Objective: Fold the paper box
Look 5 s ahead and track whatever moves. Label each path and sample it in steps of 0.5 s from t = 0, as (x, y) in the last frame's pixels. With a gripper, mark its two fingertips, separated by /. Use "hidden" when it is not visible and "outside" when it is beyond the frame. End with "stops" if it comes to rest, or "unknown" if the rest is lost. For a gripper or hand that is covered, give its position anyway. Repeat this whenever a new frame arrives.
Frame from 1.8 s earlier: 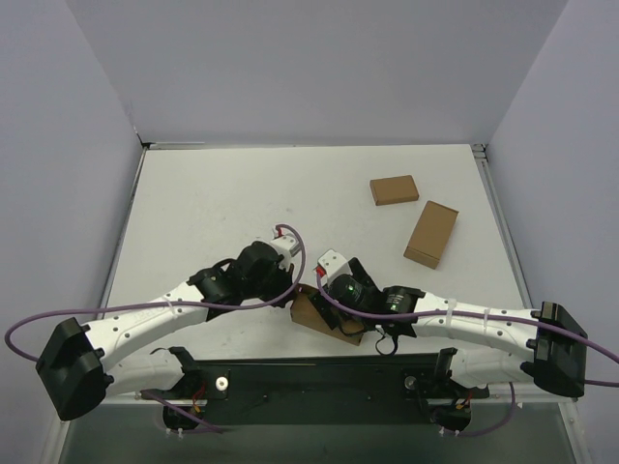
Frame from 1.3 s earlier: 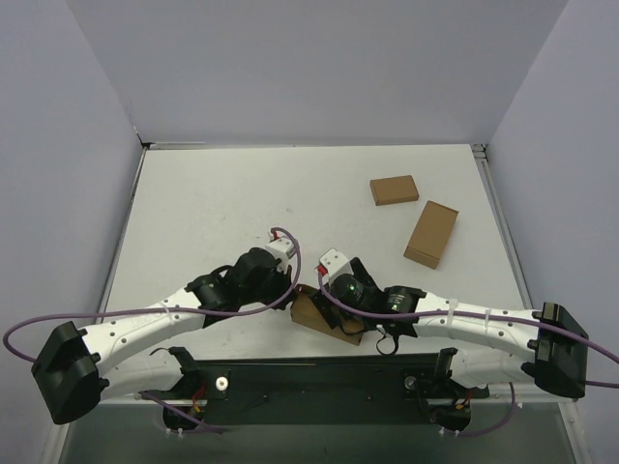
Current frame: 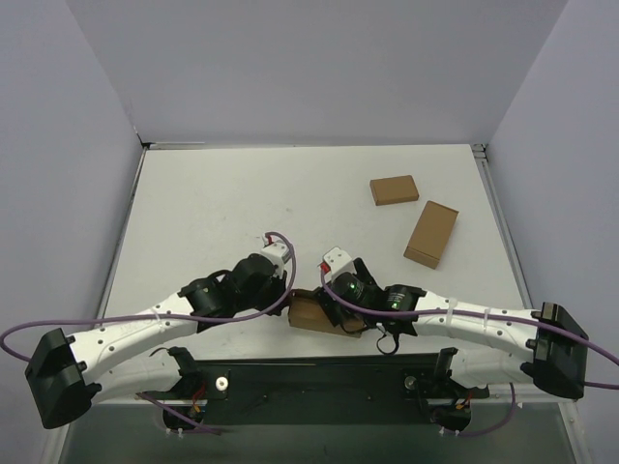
robot's left gripper: (289, 301)/(289, 301) (290, 305)/(290, 305) (292, 306)/(292, 306) (293, 306)/(293, 306) (291, 308)/(291, 308) (296, 309)/(296, 309) (294, 311)/(294, 311) (293, 313)/(293, 313) (291, 314)/(291, 314) (288, 314)/(288, 314) (284, 313)/(284, 313)

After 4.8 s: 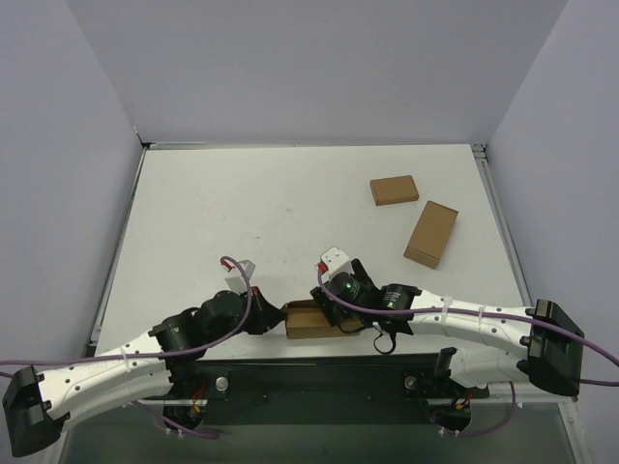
robot's right gripper: (329, 304)/(351, 288) (329, 304)/(351, 288) (329, 306)/(351, 289) (337, 307)/(365, 290) (357, 305)/(381, 299) (353, 315)/(371, 310) (361, 318)/(364, 317) (362, 321)/(362, 321) stops

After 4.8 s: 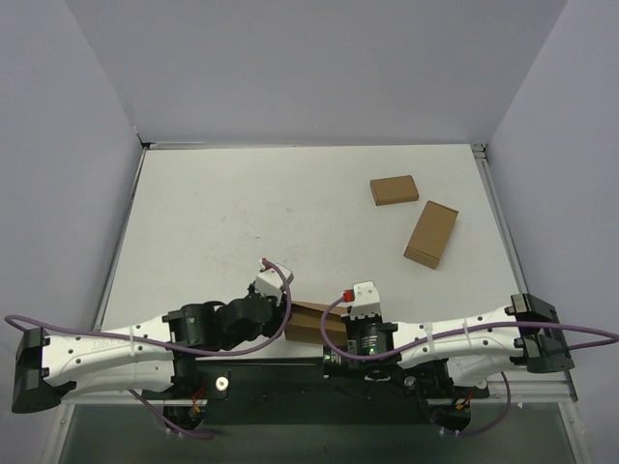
robot's left gripper: (279, 306)/(291, 314) (281, 303)/(291, 308) (285, 300)/(292, 305) (290, 302)/(290, 302) (295, 307)/(295, 307) (292, 311)/(292, 311) (288, 312)/(288, 312) (287, 315)/(287, 315) stops
robot's right gripper: (362, 324)/(362, 324) (362, 324)/(362, 324) (362, 324)/(362, 324) (364, 325)/(364, 325) (366, 325)/(366, 325) (367, 325)/(367, 325) (365, 325)/(365, 325) (364, 325)/(364, 325) (359, 329)/(364, 328) (342, 334)/(360, 328) (356, 306)/(368, 304)

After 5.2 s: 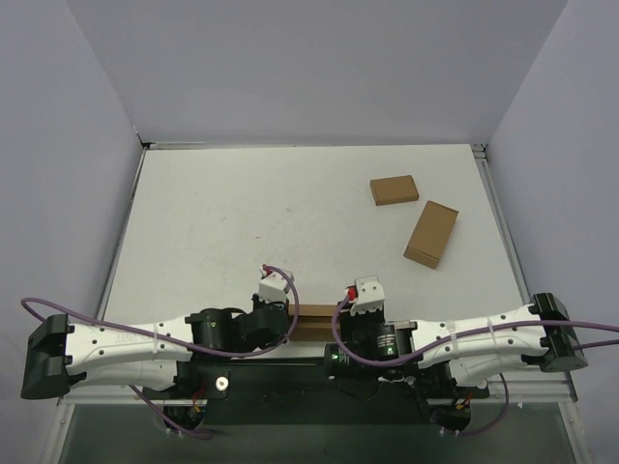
robot's left gripper: (288, 318)/(288, 318) (288, 318)/(288, 318) (288, 318)/(288, 318) (284, 319)/(293, 323) (271, 317)/(292, 329) (272, 298)/(292, 301) (283, 312)/(291, 312) (283, 314)/(287, 314) stops
robot's right gripper: (349, 312)/(360, 310) (347, 318)/(357, 316) (342, 305)/(350, 303) (341, 317)/(346, 315) (339, 314)/(344, 313) (338, 314)/(343, 313) (338, 314)/(343, 313) (337, 315)/(342, 314) (334, 315)/(342, 313) (349, 310)/(367, 308) (346, 329)/(358, 328)

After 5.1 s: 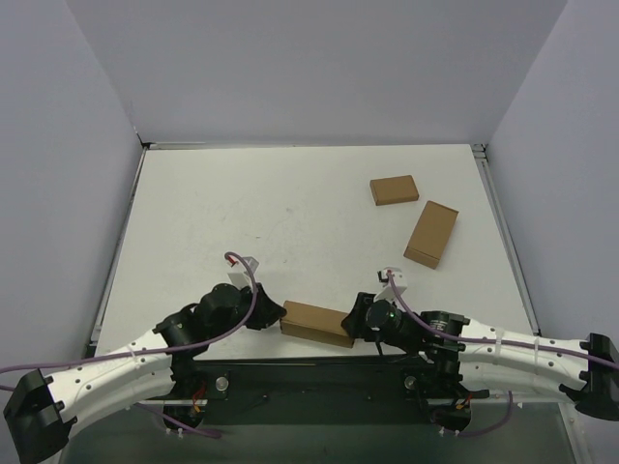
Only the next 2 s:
brown paper box: (318, 324) (321, 295) (324, 270) (326, 275) (326, 276)
robot's left gripper: (282, 312)/(286, 312) (287, 281)/(290, 282) (283, 271)/(293, 276) (252, 251)/(278, 256) (218, 228)/(249, 227)
robot's right gripper: (344, 324)/(355, 325) (348, 293)/(356, 292) (338, 285)/(355, 278) (342, 263)/(372, 257) (399, 238)/(430, 242)

